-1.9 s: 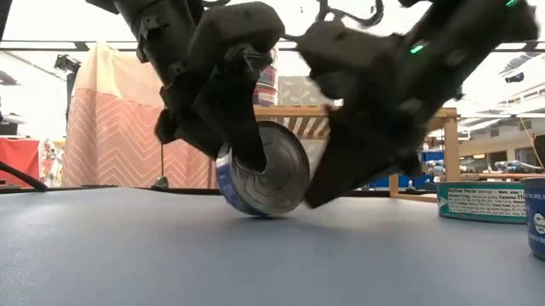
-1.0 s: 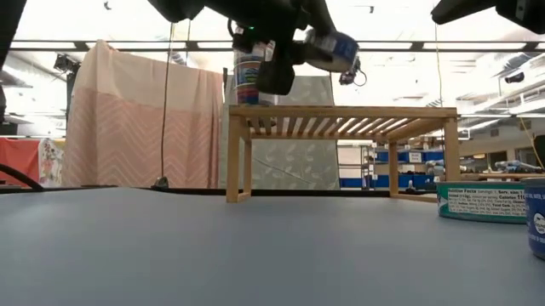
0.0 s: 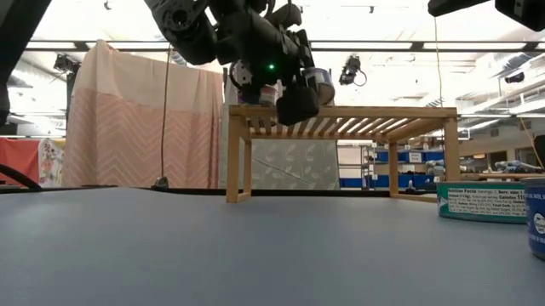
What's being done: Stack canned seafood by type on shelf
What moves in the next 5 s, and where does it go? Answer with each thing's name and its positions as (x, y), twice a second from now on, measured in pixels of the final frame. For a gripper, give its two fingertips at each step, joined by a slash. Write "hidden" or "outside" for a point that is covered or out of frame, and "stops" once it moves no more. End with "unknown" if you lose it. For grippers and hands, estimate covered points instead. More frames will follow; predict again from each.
dark blue tuna can: (313, 88) (311, 89) (310, 90) (312, 91) (315, 93) (317, 94) (317, 94) (317, 94) (316, 95) (315, 97) (313, 99)
robot's left gripper: (318, 90)/(313, 67) (328, 92)/(312, 63) (327, 85)/(306, 65) (333, 102)/(317, 79) (333, 108)/(319, 84) (340, 102)/(327, 77) (354, 84)/(341, 57) (345, 84)/(330, 57) (323, 58)/(305, 24) (309, 56)/(294, 18) (309, 56)/(294, 16)
robot's right gripper: (431, 13)/(432, 16) (431, 10)/(432, 16) (429, 5)/(430, 10) outside (352, 33)/(352, 33) (337, 49)/(337, 49) (335, 65)/(335, 65) (340, 68)/(340, 68) (327, 76)/(327, 76) (313, 93)/(313, 93) (302, 88)/(302, 88)

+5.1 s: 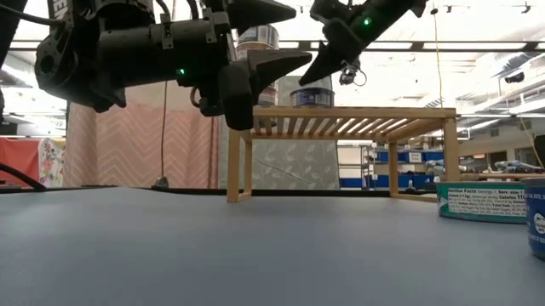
dark blue tuna can: (543, 219) (543, 219) (543, 219) (543, 220) (543, 222) (543, 222) (420, 214) (365, 210) (339, 207) stops
robot's left gripper: (310, 53)/(295, 11) outside outside outside outside outside outside (179, 117)/(195, 34) (182, 170)/(210, 103) (264, 72)/outside (239, 117)/(274, 54)
robot's right gripper: (301, 84)/(301, 84) (407, 27)/(407, 27) outside (448, 176)/(448, 176) (453, 13)/(453, 13) outside (447, 190)/(447, 190) (314, 49)/(314, 49) (432, 115)/(432, 115) (396, 129)/(396, 129) (377, 157)/(377, 157)

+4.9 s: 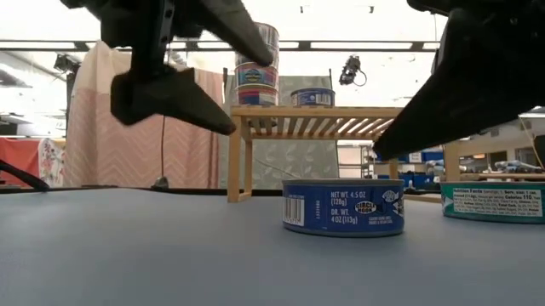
dark blue tuna can: (343, 207) (340, 207) (351, 192) (368, 182) (393, 177) (418, 172) (428, 170) (430, 169) (436, 161) (434, 153) (404, 142)
robot's left gripper: (232, 128)/(267, 58) (255, 131)/(303, 72) (252, 204)/(315, 143) (275, 192)/(334, 130) (341, 129)/(387, 67) (379, 68)/(421, 30) (382, 91)/(422, 50) (398, 105)/(443, 82) (396, 149)/(435, 140) (408, 141)/(431, 135) (378, 97)/(402, 80)
robot's right gripper: (379, 156)/(379, 156) (380, 186)/(380, 186) (377, 199)/(377, 199) (416, 232)/(416, 232) (441, 217)/(441, 217) (504, 214)/(504, 214) (509, 213)/(509, 213) (510, 214)/(510, 214) (523, 219)/(523, 219) (528, 222)/(528, 222) outside

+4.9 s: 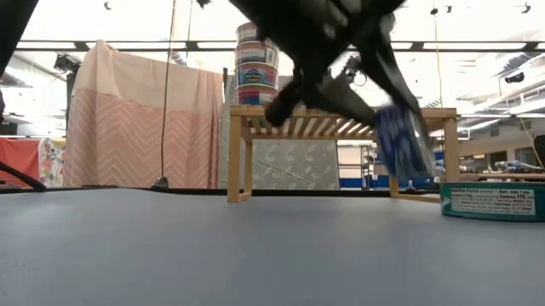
dark blue tuna can: (404, 142) hidden hidden (315, 64) (312, 70) (313, 74) stops
robot's left gripper: (388, 123)/(413, 107) outside (315, 26)/(315, 8) (318, 55)/(317, 38) (313, 63)/(312, 48) (314, 69)/(312, 49) (317, 70)/(312, 45) (313, 72)/(304, 43) (309, 79)/(296, 51) (312, 72)/(298, 45) (304, 81)/(290, 54)
robot's right gripper: outside outside outside outside outside outside outside (506, 66)/(506, 66) (399, 19)/(399, 19) (351, 31)/(351, 31) (337, 58)/(337, 58)

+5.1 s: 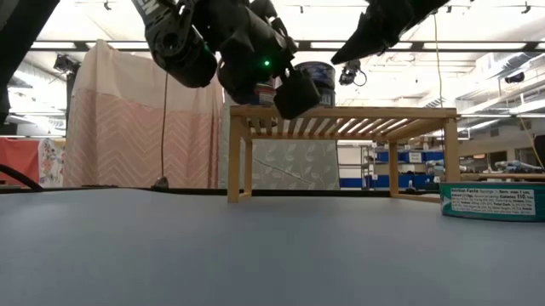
robot's left gripper: (304, 82)/(290, 55) (321, 73)/(306, 47) (319, 75)/(304, 49) (324, 68)/(308, 42) (328, 65)/(312, 38) (338, 54)/(321, 27) outside outside outside outside (152, 17)/outside
robot's right gripper: (333, 62)/(333, 62) (328, 73)/(328, 73) (324, 69)/(324, 69) (325, 71)/(325, 71) (326, 72)/(326, 72) (326, 74)/(326, 74) (401, 51)/(401, 51) outside outside outside (368, 75)/(368, 75)

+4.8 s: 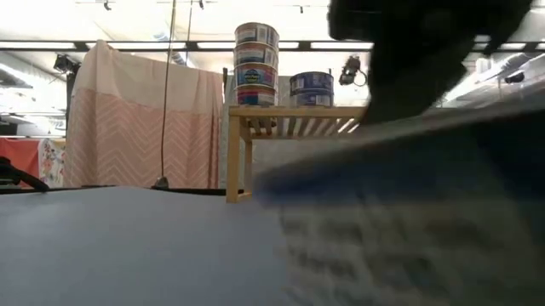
blue can with white nutrition label: (477, 255) (427, 251) (417, 251) (285, 248) (285, 204) (284, 201) (284, 201) (286, 201) (291, 194) stops
robot's left gripper: outside (141, 9)/outside (134, 29)/outside (136, 28)/outside (154, 36)/outside (160, 97)/(177, 53) (213, 123)/(233, 78) (218, 150)/(240, 107) (212, 199)/(242, 160) (242, 193)/(269, 154) (238, 204)/(267, 166)
robot's right gripper: (365, 161)/(365, 161) outside (429, 106)/(429, 106) (324, 205)/(324, 205) (302, 190)/(302, 190) (289, 128)/(289, 128) (284, 129)/(284, 129) (319, 178)/(319, 178) (326, 189)/(326, 189) (334, 200)/(334, 200) (335, 202)/(335, 202)

